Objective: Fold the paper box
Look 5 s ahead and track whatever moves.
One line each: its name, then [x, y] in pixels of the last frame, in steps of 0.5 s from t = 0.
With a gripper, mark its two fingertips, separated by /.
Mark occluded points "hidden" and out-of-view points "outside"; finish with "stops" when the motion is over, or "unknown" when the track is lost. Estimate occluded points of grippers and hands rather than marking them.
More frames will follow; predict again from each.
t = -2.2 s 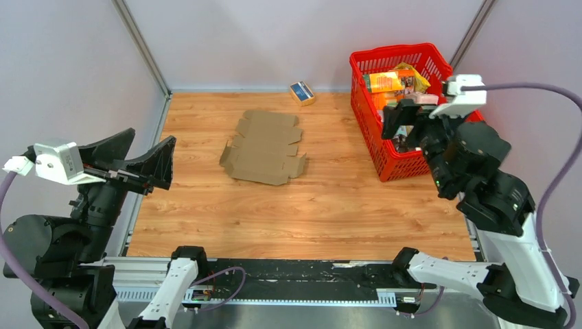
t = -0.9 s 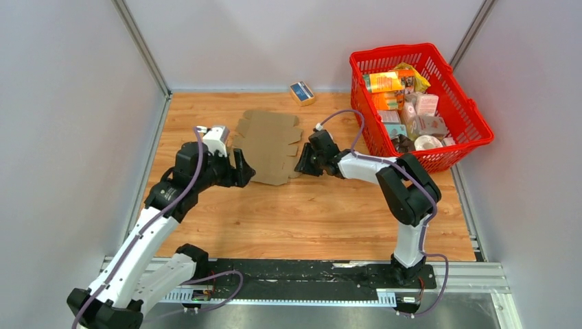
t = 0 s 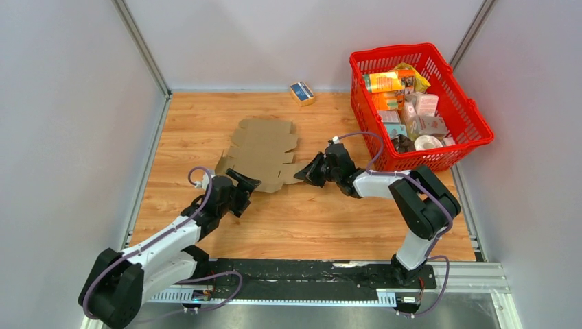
brown cardboard box blank: [260, 156] [263, 157] [266, 159] [268, 167] [268, 179] [268, 170] [276, 171] [280, 184] [278, 187] stops
robot's left gripper: [249, 199]/[258, 181] [256, 184]/[258, 179] [253, 167]/[253, 167] [241, 185]/[241, 185] [241, 191]/[241, 191] [226, 181]/[241, 182] [201, 177]/[216, 174] [243, 155]/[256, 152] [244, 153]/[256, 152] [246, 152]/[258, 152] [252, 148]/[253, 148]
robot's right gripper: [295, 175]/[295, 175] [296, 180]/[296, 180] [300, 169]/[317, 167] [270, 132]/[279, 109] [251, 141]/[256, 126] [263, 118]/[263, 118] [319, 137]/[319, 137] [326, 166]/[326, 166] [329, 160]/[329, 160] stops

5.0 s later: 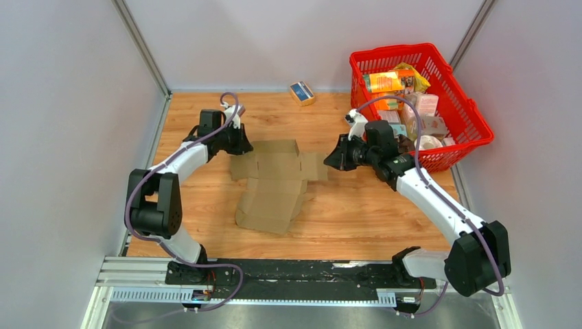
brown cardboard box blank: [275, 185] [285, 189] [289, 192] [287, 197] [284, 198] [286, 193] [287, 196] [284, 195] stops
robot's left gripper: [252, 148]/[253, 148] [260, 151]/[260, 151] [264, 156]/[264, 156] [264, 154]/[268, 155] [276, 160]/[281, 161] [246, 169]/[255, 168] [253, 179]/[262, 178] [262, 181]/[265, 181] [270, 186]/[275, 186] [247, 159]/[260, 159] [257, 159]/[263, 160]
robot's right gripper: [325, 161]/[326, 161] [294, 131]/[309, 116] [283, 154]/[289, 141] [281, 158]/[281, 158] [282, 158]/[282, 158] [286, 155]/[286, 155] [285, 158]/[285, 158] [281, 153]/[282, 153] [278, 161]/[278, 161] stops

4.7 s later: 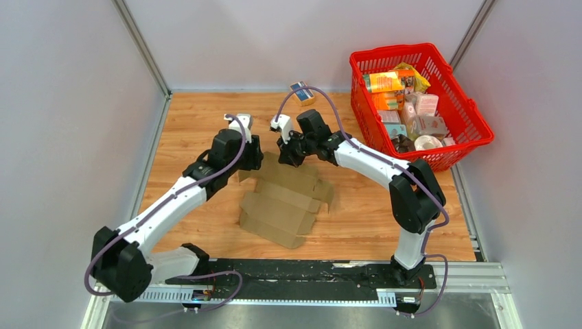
brown cardboard box blank: [283, 198] [283, 200] [280, 199] [278, 195] [278, 194] [279, 193] [282, 189] [288, 189] [292, 188] [295, 189] [300, 189]
robot's left gripper: [251, 154]/[263, 155] [263, 162]/[263, 162] [260, 163]/[260, 163] [253, 161]/[253, 161] [252, 160]/[252, 160] [251, 160]/[251, 160] [252, 162]/[252, 162] [219, 174]/[231, 171] [231, 185]/[240, 184] [249, 181]/[256, 181] [256, 169]/[264, 171]
robot's right gripper: [280, 161]/[280, 161] [280, 163]/[280, 163] [284, 154]/[306, 145] [282, 140]/[295, 159] [276, 147]/[281, 161] [274, 145]/[278, 160] [281, 153]/[281, 154] [286, 157]/[286, 157] stops

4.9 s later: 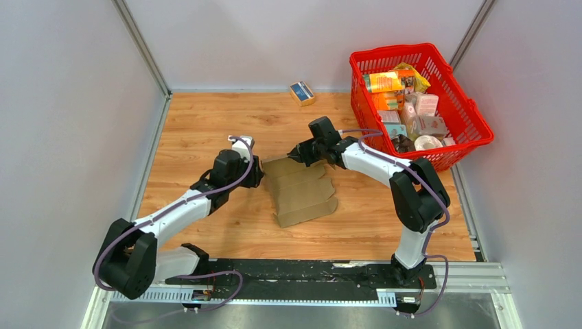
brown cardboard box blank: [299, 189] [304, 189] [306, 190] [310, 192] [311, 192] [310, 187] [311, 186] [312, 188] [308, 184] [300, 183] [296, 182]
robot's left gripper: [255, 172]/[263, 174] [261, 171]/[269, 173] [261, 182]/[271, 185] [268, 173]/[277, 175] [269, 177]/[278, 179] [264, 186]/[273, 188] [272, 185]/[280, 187] [272, 185]/[282, 187] [268, 189]/[278, 191] [253, 178]/[264, 179] [252, 181]/[263, 183]
robot's right gripper: [289, 154]/[290, 154] [290, 154]/[290, 155] [290, 155]/[291, 155] [290, 157]/[291, 157] [291, 161]/[291, 161] [288, 160]/[288, 161] [290, 162]/[290, 162] [292, 165]/[292, 165] [292, 167]/[292, 167] [277, 160]/[277, 160] [279, 157]/[279, 157]

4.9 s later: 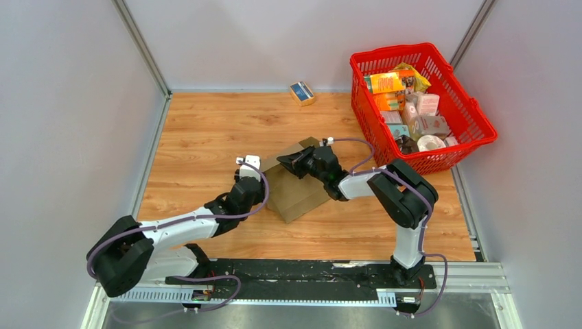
brown cardboard box blank: [296, 182] [297, 180] [293, 181] [288, 182] [282, 187] [282, 189] stops
robot's left gripper: [251, 181]/[262, 182] [259, 171]/[264, 171] [255, 168]/[255, 168] [251, 169]/[251, 169] [246, 174]/[246, 174] [246, 175]/[246, 175] [243, 177]/[243, 177] stops
robot's right gripper: [279, 157]/[279, 157] [280, 155]/[280, 155] [279, 158]/[279, 158] [278, 162]/[284, 173] [301, 156]/[317, 156] [292, 163]/[300, 164] [290, 159]/[299, 162] [306, 167]/[306, 167] [299, 172]/[299, 172] [289, 176]/[289, 176] [304, 188]/[307, 188]

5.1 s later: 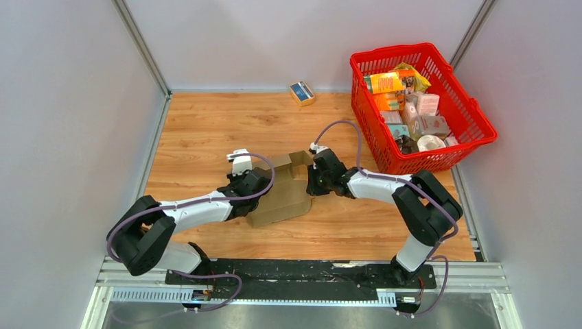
brown cardboard box blank: [278, 190] [278, 190] [278, 188] [277, 190] [275, 193] [274, 195] [274, 195] [274, 195] [275, 192] [265, 199] [266, 197]
robot's left gripper: [242, 180]/[242, 180] [242, 180]/[242, 180] [241, 181]/[241, 181] [241, 180]/[241, 180] [240, 181]/[240, 181] [239, 183]/[239, 183] [238, 183]/[238, 183] [237, 184]/[237, 184] [235, 183]/[235, 183] [231, 186]/[231, 186] [231, 187]/[231, 187]
robot's right gripper: [307, 191]/[310, 191] [304, 167]/[318, 164] [306, 166]/[306, 166] [305, 172]/[305, 172] [297, 185]/[298, 185] [312, 185]/[322, 181] [295, 183]/[301, 175] [282, 178]/[287, 172] [283, 167]/[284, 166] [280, 169]/[281, 169] [281, 179]/[304, 171]

